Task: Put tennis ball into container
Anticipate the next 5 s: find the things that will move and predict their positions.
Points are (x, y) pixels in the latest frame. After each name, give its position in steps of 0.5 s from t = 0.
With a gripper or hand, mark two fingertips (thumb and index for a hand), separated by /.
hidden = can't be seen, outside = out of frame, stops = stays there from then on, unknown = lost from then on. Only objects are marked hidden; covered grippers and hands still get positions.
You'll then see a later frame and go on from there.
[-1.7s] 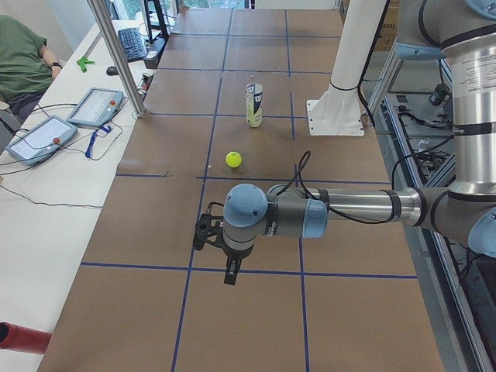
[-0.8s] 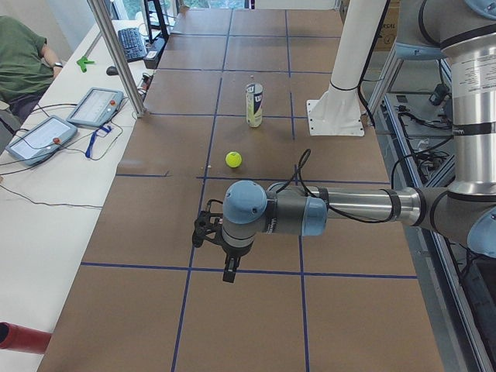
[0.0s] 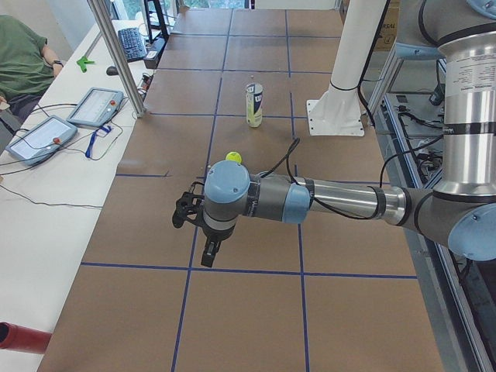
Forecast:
yellow tennis ball: (233, 160) (233, 160) (233, 160) (233, 160) (233, 160) (233, 160) (233, 159) (233, 154) (233, 139) (238, 114) (243, 89)
hand on the left: (7, 101)/(4, 105) (14, 99)/(11, 104) (22, 96)/(19, 103) (29, 96)/(26, 103) (33, 105)/(31, 110) (34, 102)/(34, 108) (37, 98)/(37, 104) (39, 95)/(38, 101) (40, 97)/(38, 102) outside outside
hand on the right: (54, 74)/(57, 78) (52, 76)/(54, 80) (49, 78)/(52, 82) (48, 80)/(51, 84) (50, 83)/(52, 85) outside outside (42, 65)/(48, 68) (35, 60)/(38, 64) (40, 71)/(42, 74) (45, 81)/(47, 85)
robot's left gripper: (207, 256)/(217, 228) (205, 227)/(213, 201) (207, 195)/(212, 174) (217, 169)/(219, 151) (227, 164)/(227, 148) (233, 166)/(233, 150) (237, 169)/(236, 155) (236, 165)/(236, 154) (236, 148)/(236, 137) (241, 120)/(239, 110) (248, 91)/(243, 82)

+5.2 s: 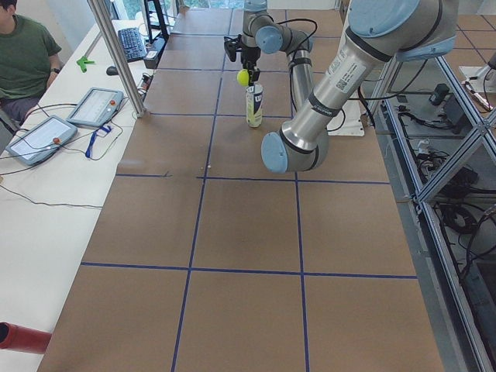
yellow tennis ball: (245, 77) (249, 77) (251, 84) (253, 91) hidden hidden hidden hidden hidden (253, 91) (253, 91)
hand on the left: outside outside outside outside outside outside (7, 38)/(8, 48) (8, 38)/(13, 46) (10, 39)/(17, 44) (11, 40)/(19, 44) (10, 46)/(14, 52)
hand on the right: (47, 85)/(49, 89) (48, 85)/(50, 88) (47, 85)/(49, 89) (46, 85)/(48, 89) (45, 86)/(47, 91) (44, 87)/(46, 92) (43, 87)/(44, 92) (30, 72)/(28, 77) (18, 56)/(13, 62) (12, 46)/(5, 52) (25, 49)/(18, 57)
robot's left gripper: (252, 85)/(247, 76) (255, 85)/(250, 77) (257, 86)/(250, 74) (254, 91)/(248, 78) (224, 115)/(225, 100) (201, 135)/(206, 118) (198, 140)/(203, 123) (191, 150)/(196, 132) (180, 189)/(188, 170) (193, 258)/(199, 230) (207, 275)/(210, 245)

